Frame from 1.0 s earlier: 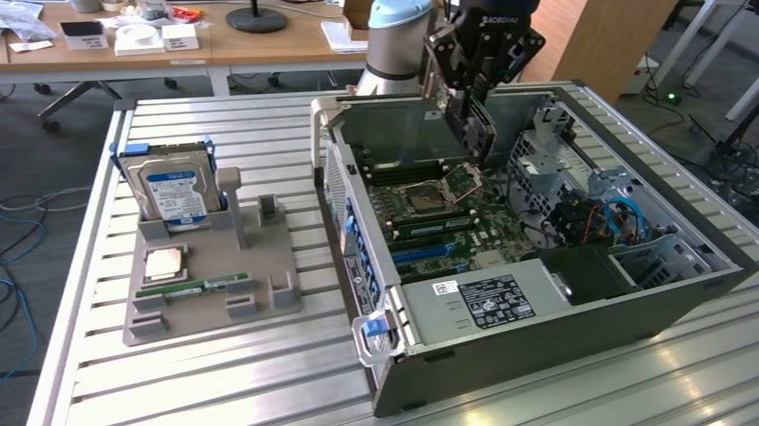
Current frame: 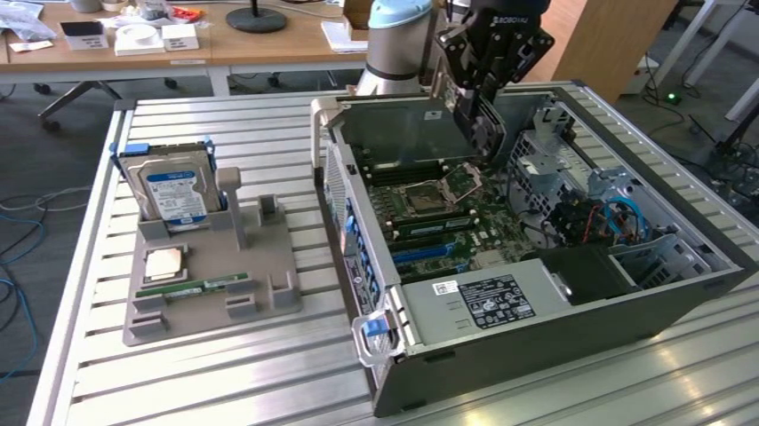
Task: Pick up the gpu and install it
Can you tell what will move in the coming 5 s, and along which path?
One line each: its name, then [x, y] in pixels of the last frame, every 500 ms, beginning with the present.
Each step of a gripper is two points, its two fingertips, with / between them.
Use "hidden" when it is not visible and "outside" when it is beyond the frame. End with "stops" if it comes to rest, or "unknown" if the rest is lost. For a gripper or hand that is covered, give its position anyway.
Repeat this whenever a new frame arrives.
green graphics card: [470, 108] [473, 108] [477, 108] [481, 108] [485, 108] [489, 107] [492, 106] [496, 106] [500, 106] [505, 105] [510, 104]
gripper: [479, 112]/[467, 113] [483, 112]/[471, 113] [487, 111]/[475, 113] [491, 111]/[479, 112] [495, 111]/[483, 112] [500, 110]/[488, 112] [504, 110]/[493, 111] [507, 110]/[496, 111] [511, 109]/[500, 111] [517, 109]/[506, 110] [521, 108]/[510, 110]

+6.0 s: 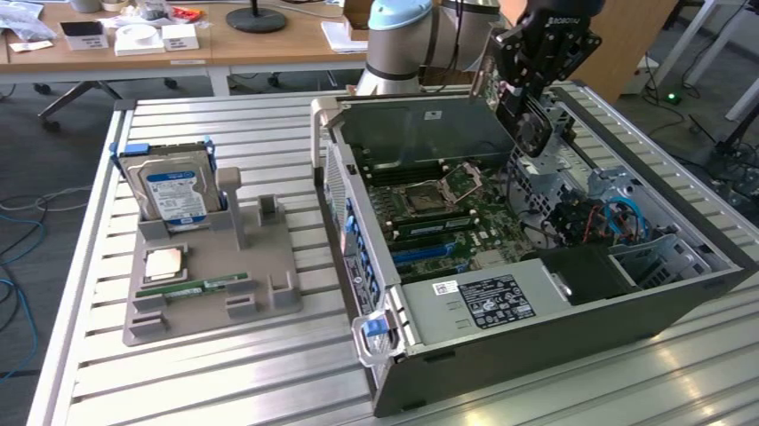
green graphics card: [514, 104] [516, 104] [518, 104] [525, 104] [531, 103] stops
gripper: [524, 108]/[513, 109] [526, 108]/[515, 109] [530, 108]/[519, 109] [536, 107]/[525, 109] [543, 107]/[532, 108] stops

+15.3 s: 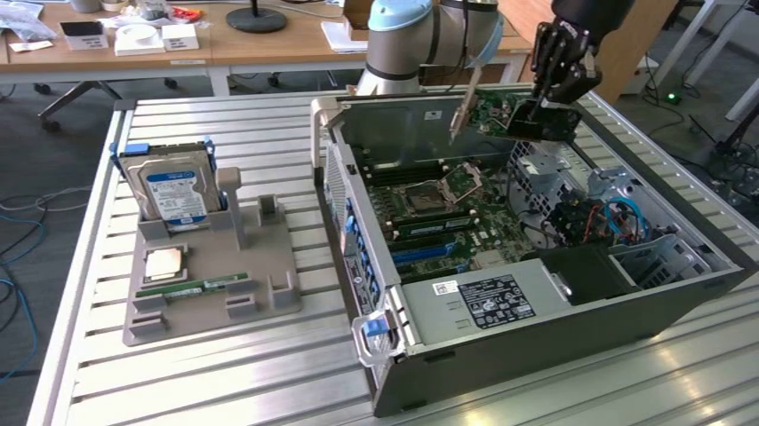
green graphics card: [516, 116] [516, 117] [516, 118] [517, 119] [517, 120] [516, 121] [515, 123] [513, 126] [510, 129] stops
gripper: [532, 111]/[536, 119] [532, 112]/[536, 119] [531, 112]/[537, 119] [530, 112]/[537, 120] [530, 112]/[537, 120] [531, 114]/[537, 121] [529, 115]/[535, 123] [526, 118]/[532, 125] [523, 121]/[529, 128] stops

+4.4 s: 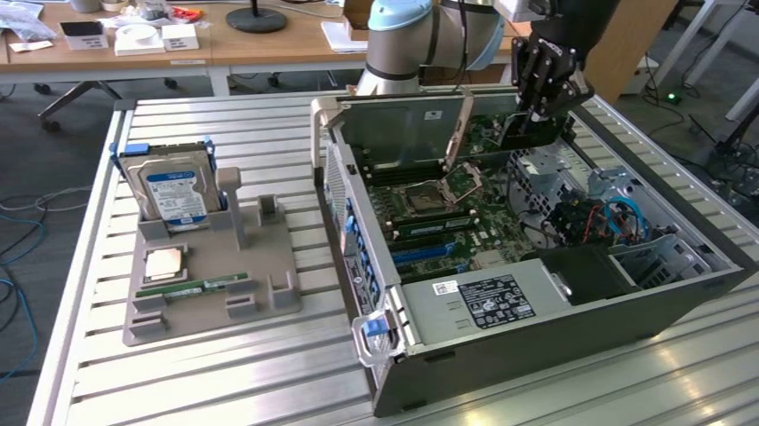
green graphics card: [506, 131] [506, 132] [503, 133] [500, 135] [497, 139] [495, 143] [493, 146] [491, 149] [489, 151] [487, 153] [484, 156]
gripper: [520, 123]/[527, 130] [520, 123]/[526, 131] [516, 124]/[523, 132] [514, 126]/[520, 133] [510, 131]/[516, 139] [507, 136]/[512, 144] [503, 140]/[508, 147] [501, 141]/[507, 149] [501, 142]/[506, 149] [499, 143]/[505, 151] [496, 146]/[501, 154]

